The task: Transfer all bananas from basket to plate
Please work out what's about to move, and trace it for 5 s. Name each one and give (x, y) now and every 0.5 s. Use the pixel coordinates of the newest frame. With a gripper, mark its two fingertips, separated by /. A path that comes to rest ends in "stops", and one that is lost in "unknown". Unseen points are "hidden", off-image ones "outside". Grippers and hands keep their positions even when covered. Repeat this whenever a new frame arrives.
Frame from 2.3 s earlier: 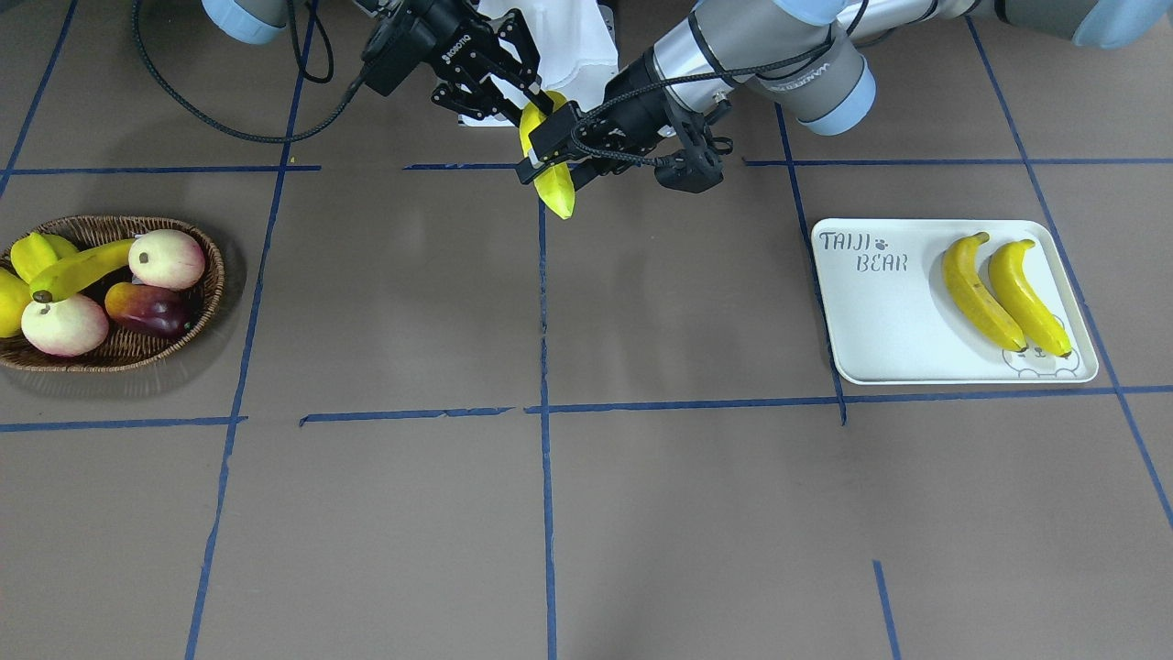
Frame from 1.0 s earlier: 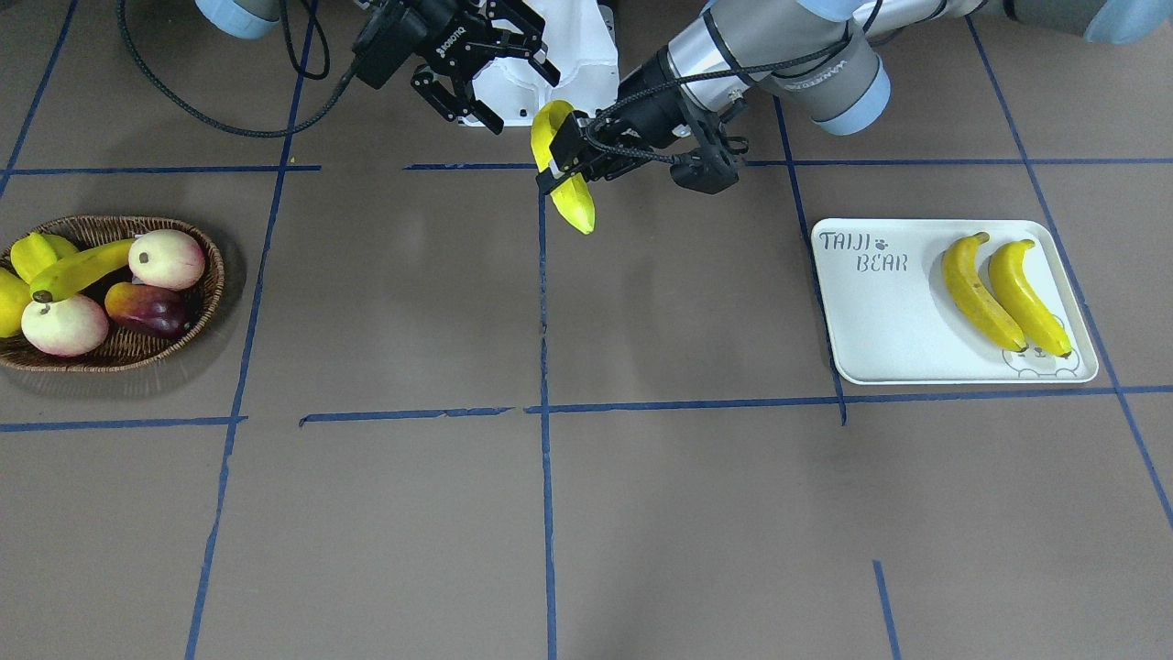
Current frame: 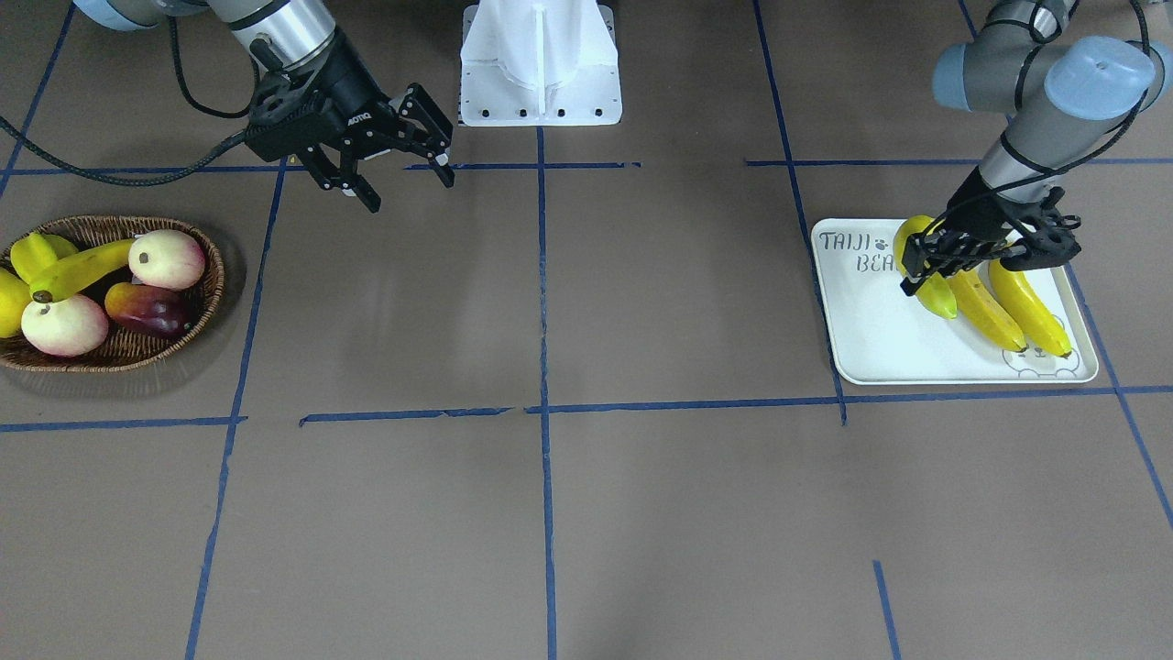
bright yellow banana: (922, 268) (928, 277) (935, 287) stops
robot's left gripper: (919, 289)/(901, 291) (953, 286)/(928, 290) (963, 277)/(910, 287) (938, 273)/(882, 283) (926, 271)/(870, 283) (917, 276)/(862, 289) (913, 278)/(858, 292) stops
robot's right gripper: (451, 181)/(384, 205) (430, 197)/(360, 219) (394, 212)/(323, 232) (264, 225)/(191, 243) (128, 204)/(55, 222) (81, 217)/(19, 232) (86, 241)/(28, 255) (109, 247)/(51, 260) (114, 254)/(56, 267) (112, 260)/(74, 268) (86, 263)/(86, 263)

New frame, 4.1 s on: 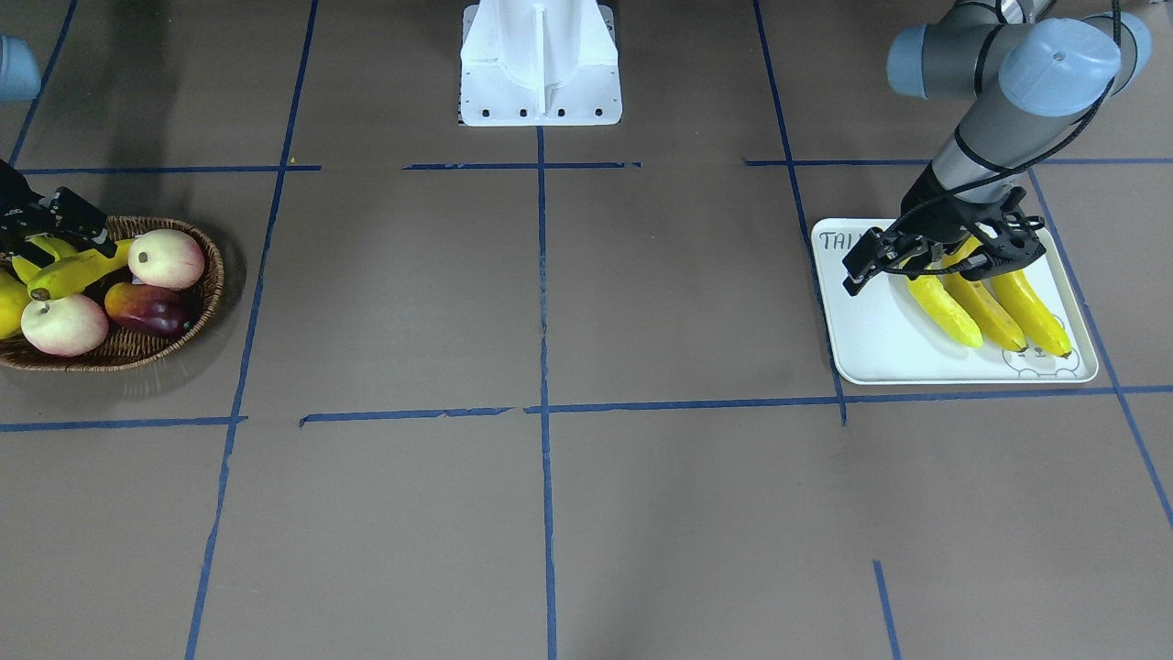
long dark-tipped yellow banana: (84, 268) (87, 272) (89, 276) (90, 279) (90, 279) (90, 279) (96, 277) (89, 266) (68, 245) (85, 221) (233, 187)
robot's left gripper: (905, 276)/(850, 290) (905, 277)/(850, 290) (904, 276)/(850, 290) (904, 276)/(849, 290) (904, 276)/(850, 290) (905, 276)/(850, 290) (905, 276)/(850, 290) (902, 276)/(848, 289) (901, 274)/(846, 286) (883, 272)/(829, 285) (821, 272)/(771, 276)
robot's right gripper: (114, 255)/(57, 267) (107, 262)/(83, 268) (83, 261)/(83, 261) (87, 261)/(73, 265) (117, 267)/(60, 278) (132, 276)/(71, 286) (130, 281)/(79, 288) (119, 285)/(90, 290) (62, 274)/(33, 281) (58, 256)/(32, 269) (260, 268)/(233, 285)

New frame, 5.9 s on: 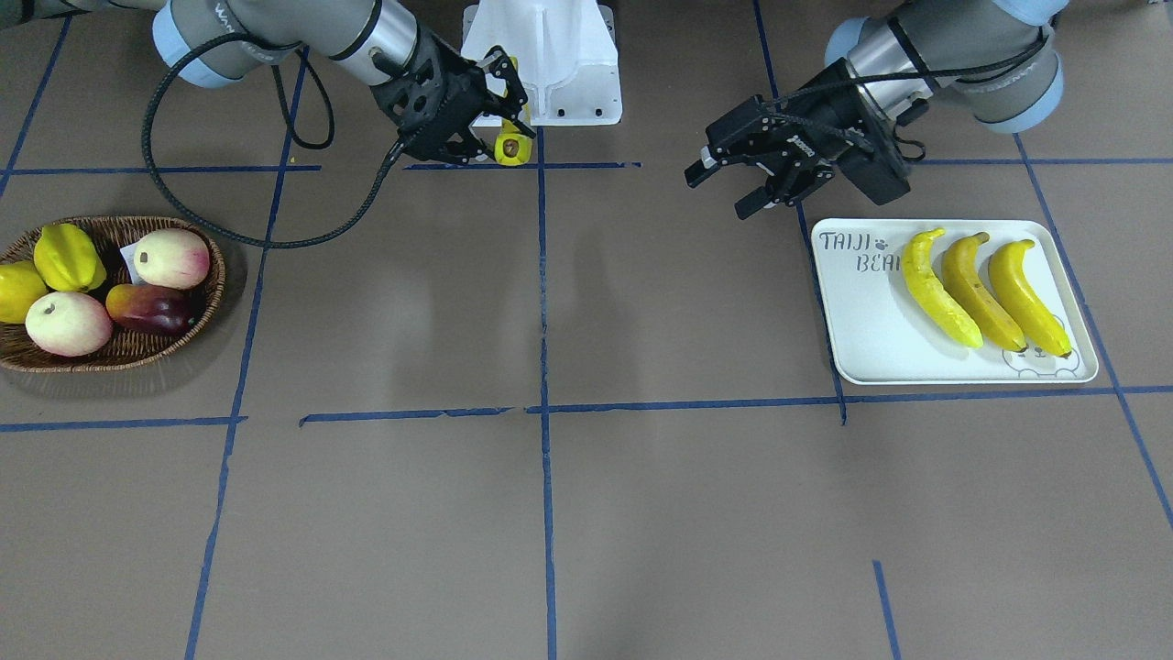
long dark-tipped yellow banana: (511, 123) (529, 116) (541, 111) (541, 110) (541, 108) (541, 106) (541, 106) (542, 106) (542, 106) (541, 106) (524, 112)
robot's left gripper: (734, 212)/(688, 182) (646, 171)/(600, 137) (590, 163)/(543, 127) (571, 157)/(524, 120) (567, 155)/(519, 119) (565, 158)/(517, 123) (560, 159)/(512, 124) (549, 161)/(514, 136) stops
robot's right gripper: (530, 132)/(506, 157) (553, 119)/(529, 143) (560, 118)/(535, 142) (560, 118)/(535, 142) (560, 117)/(535, 140) (560, 114)/(535, 138) (560, 113)/(535, 137) (559, 112)/(535, 136) (558, 112)/(534, 135) (557, 112)/(533, 135) (567, 93)/(513, 141)

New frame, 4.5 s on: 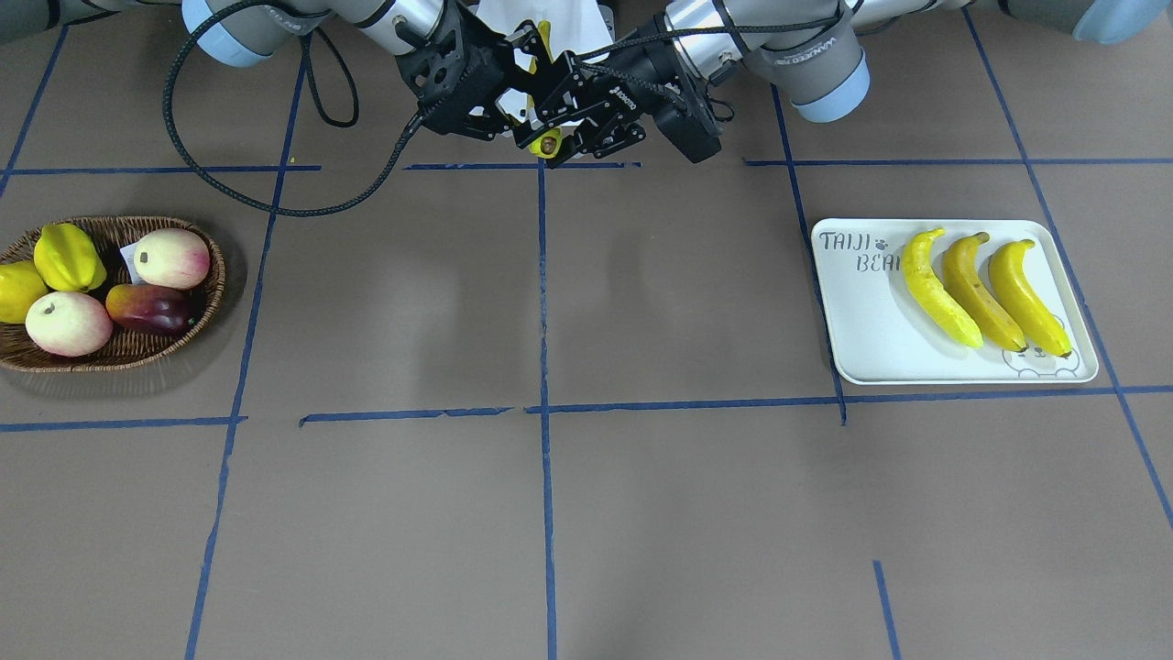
long dark-tipped yellow banana: (541, 106) (523, 113) (518, 111) (524, 118) (540, 136) (578, 155) (706, 182) (834, 209) (880, 232) (882, 254) (891, 257)
robot's left gripper: (544, 160)/(517, 141) (544, 160)/(517, 142) (545, 164)/(523, 150) (551, 171)/(529, 157) (558, 183)/(536, 171) (613, 223)/(592, 214) (757, 239)/(739, 232) (892, 271)/(876, 265) (932, 292)/(916, 289) (920, 307)/(902, 305) (918, 307)/(898, 306)
robot's right gripper: (558, 112)/(533, 136) (567, 92)/(512, 141) (564, 84)/(508, 135) (548, 62)/(492, 116) (536, 60)/(478, 115) (485, 75)/(424, 133) (403, 137)/(337, 187) (338, 170)/(271, 215) (306, 185)/(241, 225) (288, 206)/(223, 241) (280, 213)/(215, 247)

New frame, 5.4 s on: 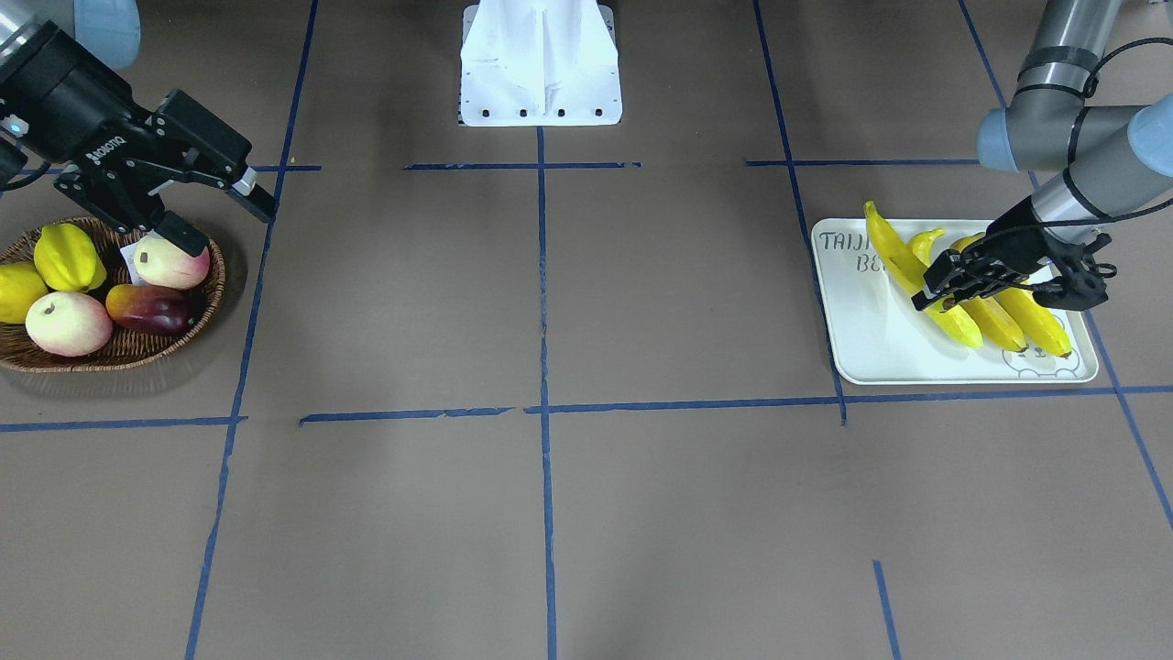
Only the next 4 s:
long dark-tipped yellow banana: (898, 259) (908, 296) stops
robot's left gripper: (934, 307)/(914, 305) (976, 305)/(933, 298) (1043, 300)/(999, 289) outside outside outside outside outside outside
robot's right gripper: (274, 215)/(209, 248) (246, 229)/(181, 258) (132, 282)/(64, 304) outside outside outside outside outside outside

